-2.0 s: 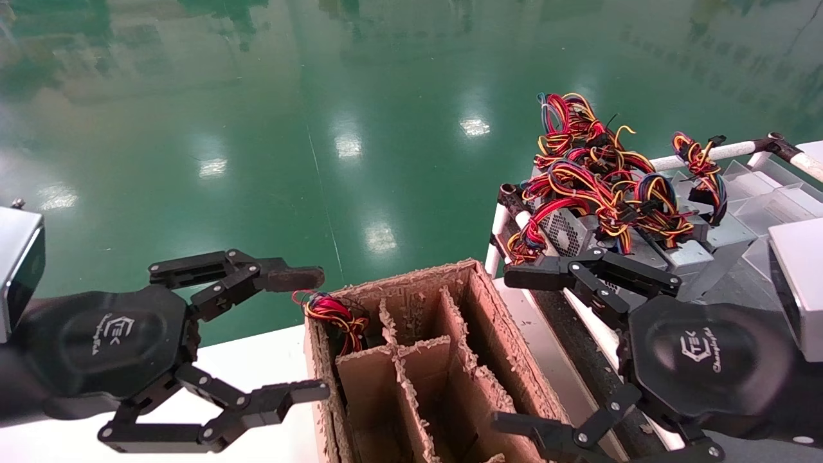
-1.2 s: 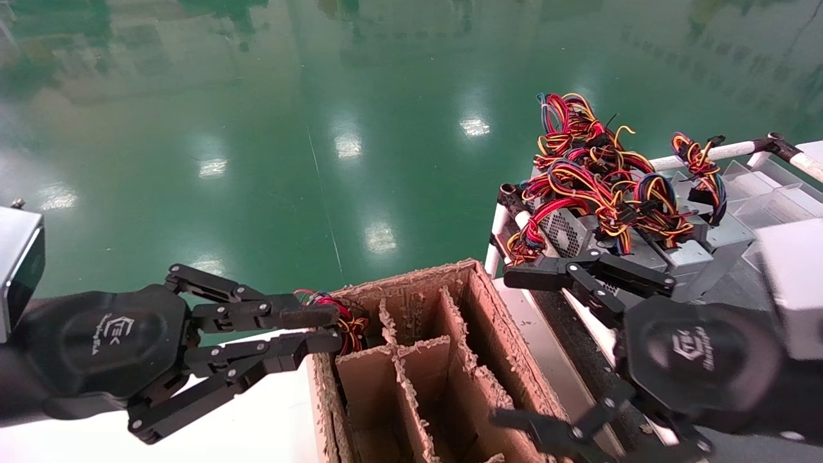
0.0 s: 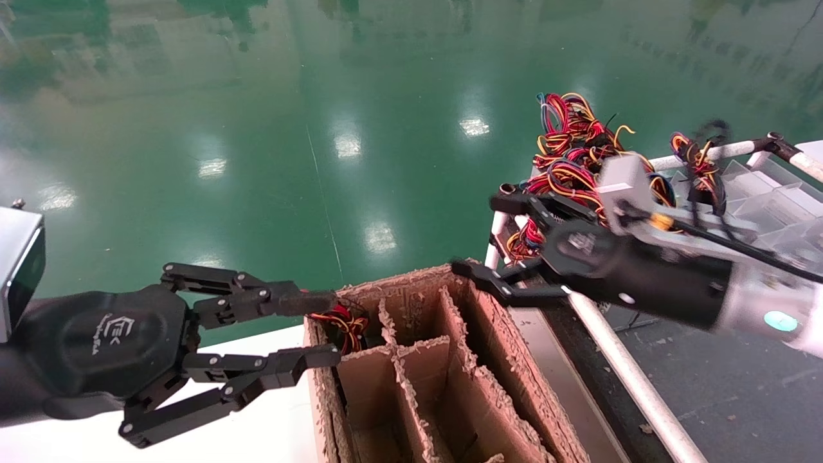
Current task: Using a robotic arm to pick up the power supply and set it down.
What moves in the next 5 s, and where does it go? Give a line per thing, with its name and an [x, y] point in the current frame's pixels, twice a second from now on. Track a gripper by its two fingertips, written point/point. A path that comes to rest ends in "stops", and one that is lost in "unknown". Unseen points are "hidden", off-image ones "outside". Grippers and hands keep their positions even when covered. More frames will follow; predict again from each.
grey power supply with colored wires: [352, 356] [352, 356] [352, 356] [352, 356] [352, 356] [352, 356] [353, 354] [357, 315] [403, 262] [505, 259] [607, 256]
robot's left gripper: [338, 344]/[338, 313] [329, 374]/[330, 288] [314, 401]/[317, 271] [310, 408]/[314, 267] stops
robot's right gripper: [446, 274]/[473, 222] [407, 266]/[436, 221] [339, 297]/[371, 254] [309, 345]/[338, 295] [305, 355]/[330, 308] [308, 337]/[324, 309] [317, 323]/[323, 314] [320, 259]/[324, 254] [379, 141]/[383, 135] [508, 65]/[512, 58] [653, 119]/[657, 112]

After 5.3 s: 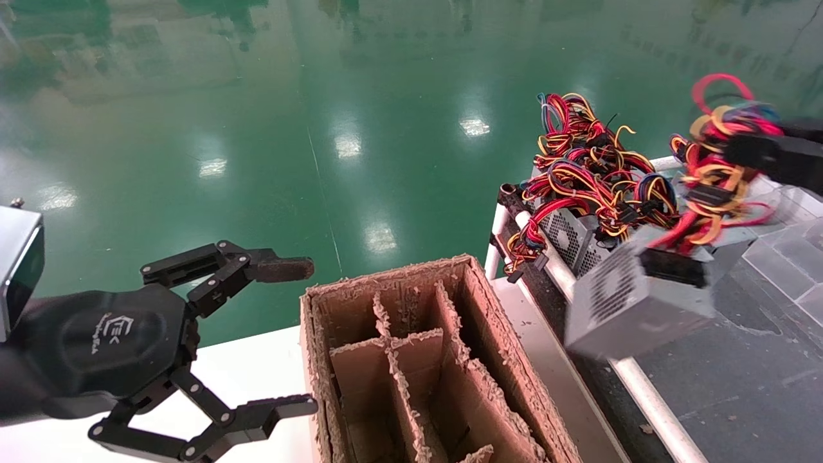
grey power supply with colored wires: [669, 255] [744, 313] [768, 350] [747, 359] [694, 313] [659, 295] [652, 300] [641, 318] stops
robot's right gripper: [735, 155]/[739, 148] outside outside outside [730, 238]/[734, 234] [678, 219]/[682, 215] [680, 219]/[686, 214] [684, 196]/[702, 180] [637, 188]/[666, 151] [574, 239]/[600, 177] [529, 305]/[547, 221]

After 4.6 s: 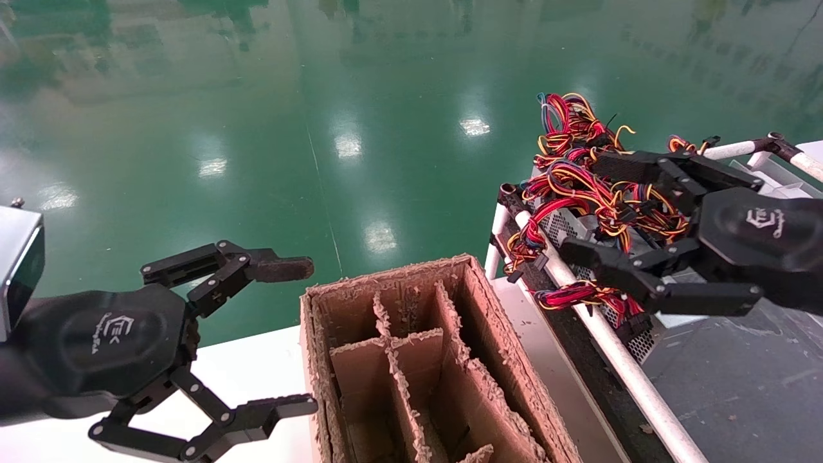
robot's right gripper: [563, 251]/[588, 184] [522, 321]/[538, 232] [500, 400]/[508, 289] [495, 432]/[501, 312] [496, 426]/[502, 308] stops

